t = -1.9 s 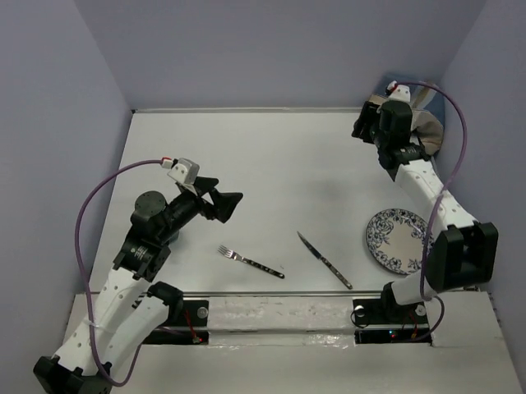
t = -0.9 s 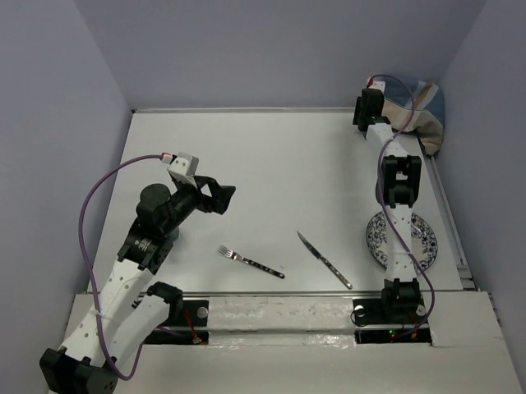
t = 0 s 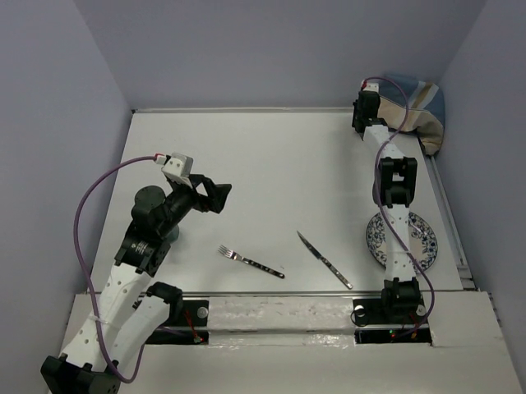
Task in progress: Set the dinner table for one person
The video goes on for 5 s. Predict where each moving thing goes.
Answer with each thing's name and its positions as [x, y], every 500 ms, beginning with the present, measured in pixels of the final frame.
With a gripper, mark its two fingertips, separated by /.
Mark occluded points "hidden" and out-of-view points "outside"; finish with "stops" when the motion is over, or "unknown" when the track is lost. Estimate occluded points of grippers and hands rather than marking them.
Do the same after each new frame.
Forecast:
blue and tan plaid placemat: [415, 111] [415, 111] [356, 128] [297, 162] [281, 182] [286, 182] [285, 179] [282, 175] [278, 155] [257, 116] [270, 123]
robot's left gripper: [204, 176]/[229, 184] [203, 174]/[228, 183] [202, 172]/[226, 178] [212, 181]/[227, 178] [225, 192]/[242, 185] [231, 177]/[249, 170] [240, 171]/[240, 171] [225, 179]/[241, 173] [231, 161]/[231, 161] [188, 59]/[203, 53] [201, 172]/[221, 165]
robot's right gripper: [361, 120]/[365, 121] [362, 123]/[363, 123] [336, 99]/[336, 99] [308, 177]/[308, 177] [335, 183]/[335, 183] [334, 180]/[334, 180] [331, 175]/[331, 175] [327, 166]/[327, 166] [327, 147]/[327, 147] [355, 59]/[355, 59] [341, 185]/[341, 185]

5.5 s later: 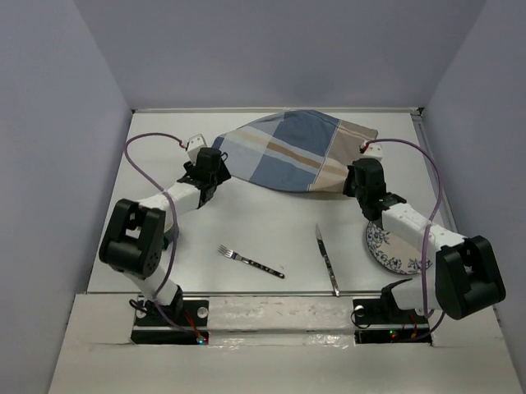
blue and tan plaid placemat: [297, 151] [297, 152] [296, 153] [292, 151] [273, 153] [271, 129] [271, 133] [273, 155] [273, 166] [274, 173] [274, 175]
robot's left gripper: [206, 177]/[222, 169] [203, 165]/[215, 158] [209, 162]/[211, 161] [209, 149]/[209, 149] [185, 96]/[185, 96] [179, 58]/[179, 58] [187, 104]/[187, 104] [198, 185]/[198, 185] [194, 199]/[194, 199] [193, 202]/[196, 201] [198, 194]/[207, 189]
robot's right gripper: [348, 180]/[348, 180] [343, 178]/[343, 178] [341, 178]/[341, 178] [345, 167]/[345, 167] [378, 101]/[378, 101] [369, 54]/[369, 54] [371, 100]/[371, 100] [351, 192]/[351, 192] [352, 206]/[352, 206] [352, 208]/[352, 208] [352, 205]/[358, 207]

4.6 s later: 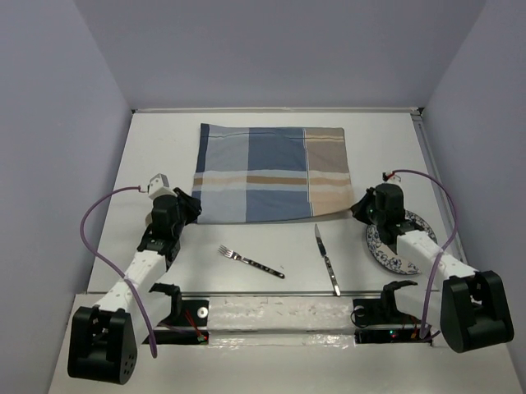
blue floral plate: [401, 241] [401, 241] [401, 241] [398, 234] [394, 225] [390, 213] [389, 209] [388, 205] [384, 197] [364, 164] [310, 155]
robot's left gripper: [193, 202]/[198, 199] [203, 185]/[213, 181] [204, 166]/[222, 171] [203, 185]/[227, 196] [202, 188]/[227, 199] [203, 186]/[228, 195] [203, 186]/[228, 196] [203, 187]/[228, 198] [203, 187]/[228, 197] [204, 186]/[229, 196] [199, 183]/[225, 190]
robot's right gripper: [352, 207]/[352, 207] [353, 201]/[360, 203] [377, 205]/[377, 205] [391, 222]/[391, 222] [389, 211]/[389, 211] [389, 169]/[389, 169] [399, 190]/[407, 203] [405, 220]/[410, 234] [401, 219]/[401, 221] [411, 203]/[411, 203] [323, 158]/[323, 158]

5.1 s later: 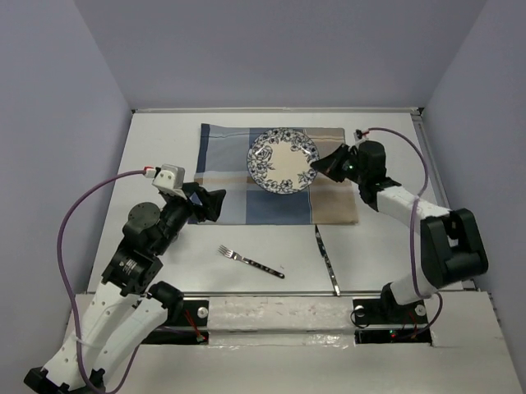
blue floral plate: [283, 161] [270, 164] [261, 167] [263, 174] stops
dark green mug: [164, 227] [164, 227] [164, 227] [164, 227] [164, 227] [165, 228] [167, 230] [183, 223] [313, 117] [327, 127] [331, 133]
robot's left gripper: [199, 183]/[225, 190] [200, 183]/[226, 190] [200, 183]/[225, 189] [198, 182]/[224, 188] [174, 179]/[202, 180] [111, 191]/[139, 182] [116, 193]/[144, 185] [117, 193]/[145, 186] [135, 189]/[163, 188] [139, 187]/[167, 186] [140, 187]/[168, 185]
robot's right gripper: [311, 163]/[311, 163] [286, 164]/[286, 164] [285, 170]/[285, 170] [284, 173]/[295, 179] [251, 170]/[265, 168] [166, 215]/[182, 204] [169, 219]/[174, 216] [188, 211]/[188, 211] [329, 112]/[329, 112] [340, 121]/[340, 121] [344, 126]/[344, 126]

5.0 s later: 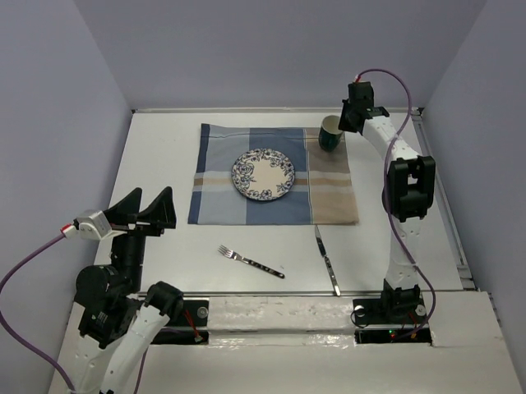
table knife: [327, 260] [327, 260] [327, 260] [327, 260] [327, 261] [327, 261] [315, 207] [305, 157] [307, 164] stops
robot's right gripper: [344, 126]/[344, 126] [343, 123]/[348, 124] [338, 125]/[352, 128] [317, 238]/[332, 240] [325, 264]/[336, 264] [329, 272]/[329, 272] [309, 218]/[309, 218] [308, 165]/[308, 165] [309, 169]/[309, 169] [306, 169]/[311, 169] [278, 187]/[285, 185]

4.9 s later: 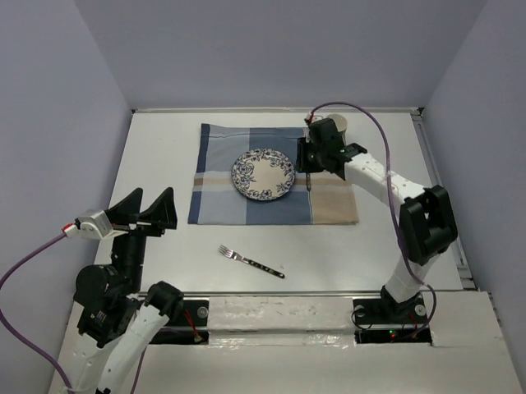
black-handled fork: [251, 262] [251, 262] [251, 260] [239, 227] [225, 190] [216, 164] [212, 164] [217, 169] [219, 172] stops
robot's right gripper: [293, 169]/[300, 168] [258, 262]/[264, 254] [258, 268]/[260, 264] [252, 265]/[252, 265] [217, 195]/[217, 195] [219, 170]/[219, 170] [214, 172]/[214, 172] [218, 177]/[218, 177] [215, 176]/[221, 177] [214, 171]/[225, 171] [249, 169]/[271, 158]

